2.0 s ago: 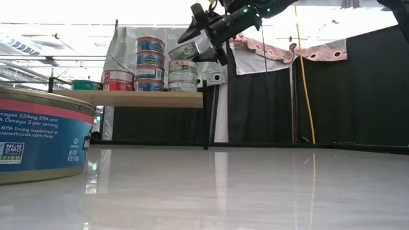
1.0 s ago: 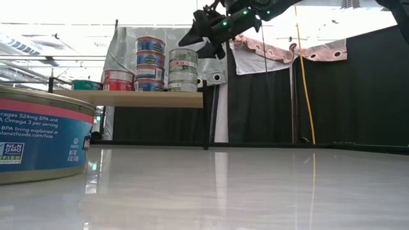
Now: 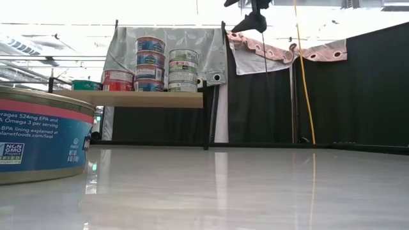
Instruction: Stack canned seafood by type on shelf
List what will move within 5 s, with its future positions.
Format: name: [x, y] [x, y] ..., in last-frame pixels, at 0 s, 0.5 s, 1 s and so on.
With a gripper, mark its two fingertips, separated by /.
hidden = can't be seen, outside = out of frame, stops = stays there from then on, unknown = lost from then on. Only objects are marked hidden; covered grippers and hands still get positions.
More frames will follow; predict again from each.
robot's left gripper: outside outside outside outside outside outside outside outside [8, 88]/[8, 88] outside outside
robot's right gripper: [223, 7]/[230, 31] outside/[253, 16] outside/[259, 14] outside/[257, 12] outside/[256, 11] outside/[256, 11] outside/[256, 11] outside/[253, 11] outside/[253, 13] outside/[256, 14] outside/[262, 16]

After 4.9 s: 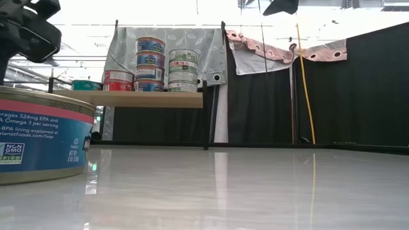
robot's left gripper: outside outside outside outside outside [18, 70]/outside [6, 102]/outside outside [114, 34]/[113, 20] outside outside
robot's right gripper: outside/[262, 16] outside/[260, 15] outside/[259, 14] outside/[258, 14] outside/[252, 9] outside outside outside outside outside outside/[208, 1]

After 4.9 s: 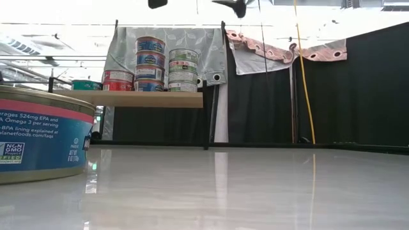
green and white labelled can: hidden hidden hidden hidden [190, 26] [189, 34] [188, 42] [186, 45] [184, 46] stops
robot's right gripper: outside outside/[204, 5] outside outside [195, 22]/[197, 32] [191, 34]/[194, 45] [188, 38]/[193, 51] [183, 35]/[189, 53] [177, 29]/[185, 53] [176, 32]/[185, 50] outside/[198, 3]

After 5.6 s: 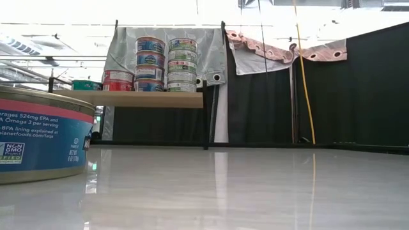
blue can with pink stripe: [36, 135] [36, 135] [36, 135] [37, 135] [40, 135] hidden hidden hidden [3, 114] [29, 120] [58, 125]
robot's left gripper: outside outside outside outside outside outside outside outside outside [57, 31]/outside [90, 88]/[32, 95]

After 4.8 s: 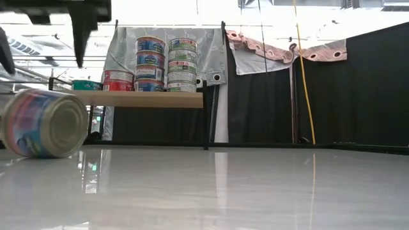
blue can with pink stripe: [45, 123] [78, 127] [91, 128] [118, 102] [148, 62] hidden hidden [161, 23] [161, 21] [159, 25] [154, 29]
robot's left gripper: [79, 65]/[12, 70] [102, 103]/[52, 112] [114, 115]/[83, 119] [122, 110]/[98, 114] outside outside [137, 0]/outside [150, 30]/[158, 20] [150, 29]/[157, 17] [150, 30]/[157, 19] [143, 36]/[150, 26]

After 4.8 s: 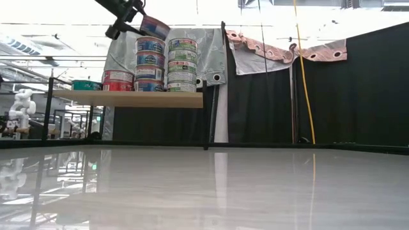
robot's left gripper: [145, 35]/[152, 23] [140, 41]/[149, 29] [141, 39]/[151, 25] outside outside outside [101, 1]/[101, 1] [102, 35]/[102, 35] [108, 45]/[108, 45] [108, 52]/[108, 52] [101, 53]/[101, 53]
robot's right gripper: outside outside outside outside outside outside outside [273, 28]/[273, 28] [283, 45]/[283, 45] [295, 47]/[295, 47] [295, 55]/[295, 55]

